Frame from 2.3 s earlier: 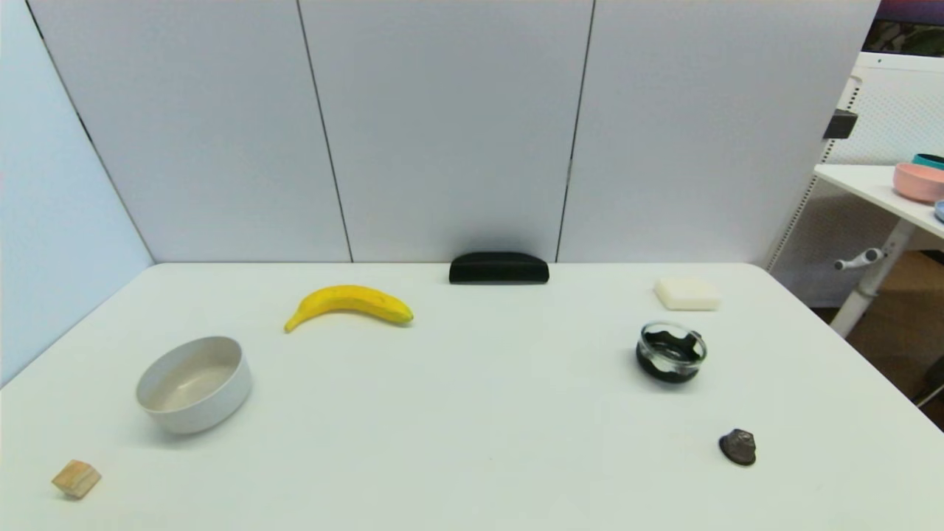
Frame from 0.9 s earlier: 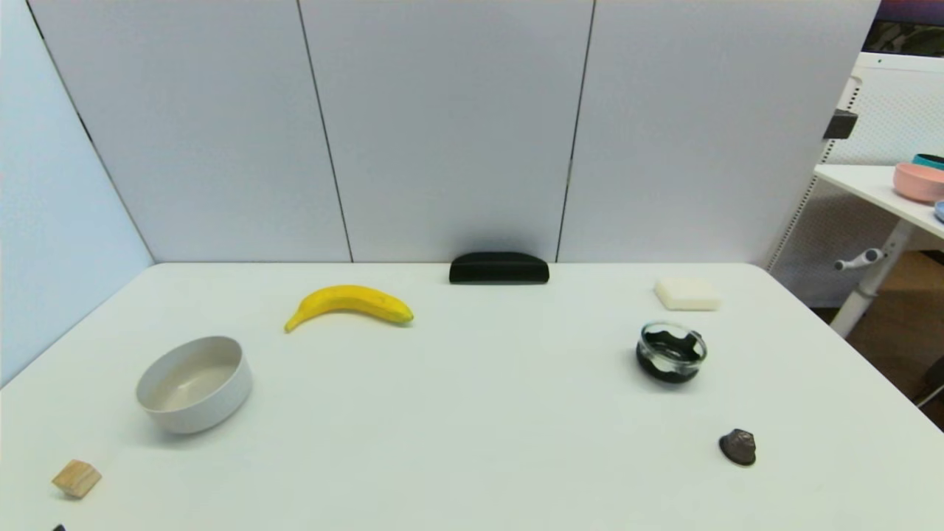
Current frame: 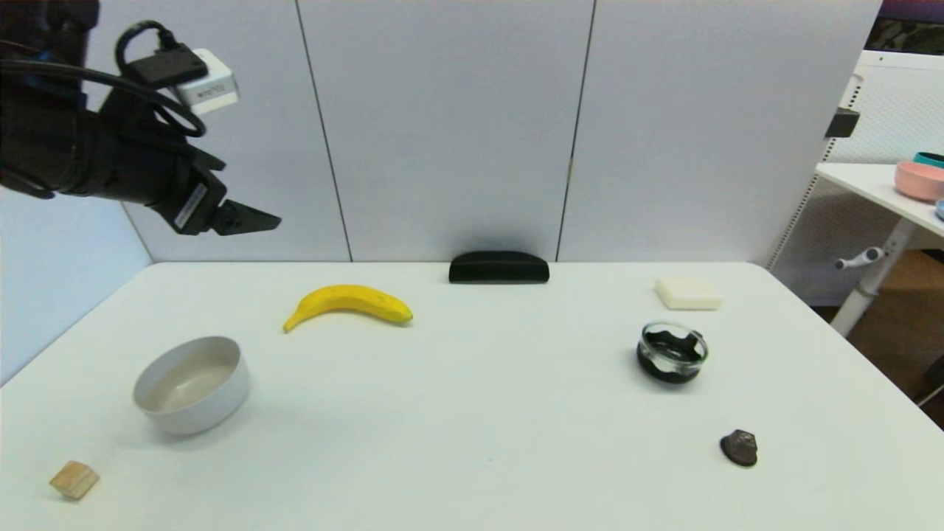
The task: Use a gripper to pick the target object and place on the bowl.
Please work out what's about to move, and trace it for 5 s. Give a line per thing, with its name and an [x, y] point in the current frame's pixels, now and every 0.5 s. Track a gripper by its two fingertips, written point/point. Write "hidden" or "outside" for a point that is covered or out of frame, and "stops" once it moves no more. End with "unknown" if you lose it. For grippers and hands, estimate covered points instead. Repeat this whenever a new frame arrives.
yellow banana: [350, 302] [350, 302] [350, 302] [350, 302] [350, 302] [350, 302] [350, 302] [350, 304] [354, 304] [333, 293] [257, 267]
robot's left gripper: [231, 174]/[280, 228] [321, 235]/[334, 284] [352, 264]/[360, 303] [363, 262]/[373, 299] [361, 275]/[370, 310] [362, 287]/[371, 321] [363, 291]/[371, 325] [364, 292]/[372, 325] [366, 303]/[369, 318] [360, 291]/[363, 302] [302, 249]/[305, 262]

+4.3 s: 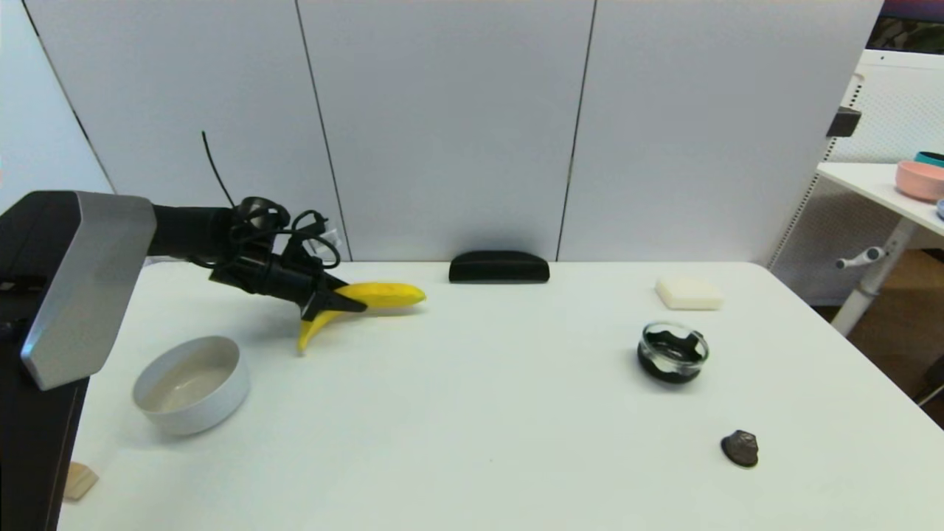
yellow banana: [358, 302] [283, 275] [207, 260] [135, 322] [148, 331] [167, 335] [170, 341] [152, 346] [108, 359] [96, 361] [131, 344]
robot's left gripper: [365, 299]/[367, 310] [333, 263]/[336, 275] [221, 249]/[224, 265] [153, 308]/[158, 325] [161, 334]/[164, 352] [193, 320]/[196, 336] [188, 334]/[191, 349] [168, 333]/[172, 348] [115, 356]/[121, 372] [103, 354]/[109, 370] [155, 337]/[157, 352]

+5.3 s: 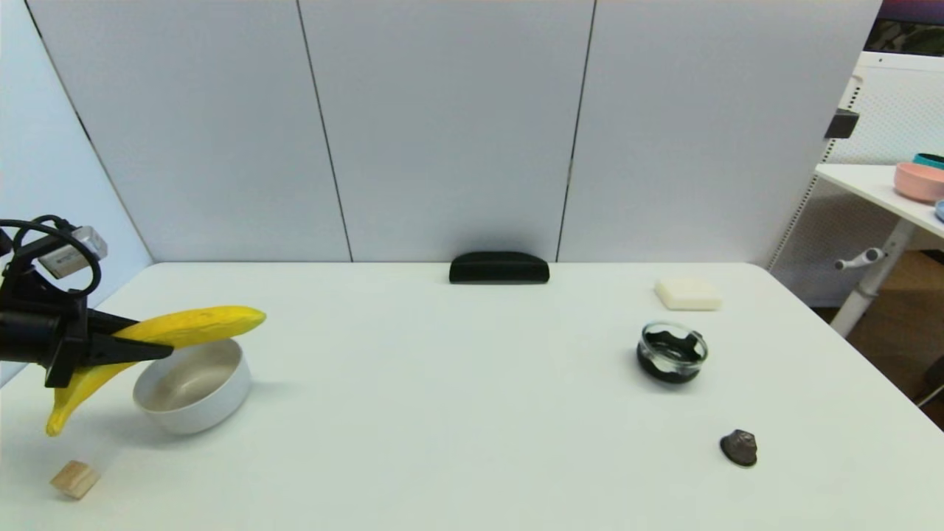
yellow banana: [152, 342] [162, 346] [173, 350] [183, 354] [183, 353] [173, 351] [177, 337] [181, 329] [180, 331] [180, 337] [182, 350]
robot's left gripper: [170, 337]/[173, 352] [204, 344]/[205, 359] [208, 346]/[209, 360] [199, 348]/[201, 362] [199, 348]/[200, 361] [189, 346]/[191, 356] [200, 336]/[202, 338] [202, 337]/[204, 336] [202, 340]/[206, 333] [196, 348]/[200, 340] [198, 361]/[202, 351]

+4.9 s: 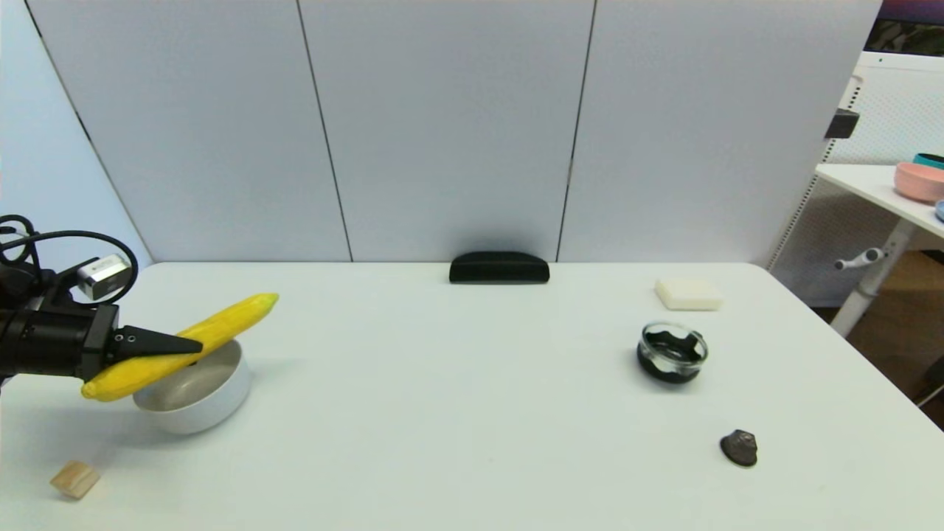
yellow banana: [181, 350] [184, 352] [178, 364] [177, 372] stops
robot's left gripper: [197, 360]/[201, 351] [199, 363]/[203, 353] [194, 367]/[202, 346] [178, 347]/[188, 324] [148, 288]/[161, 270] [86, 180]/[108, 190] [45, 205]/[79, 237] outside/[40, 353] outside outside outside

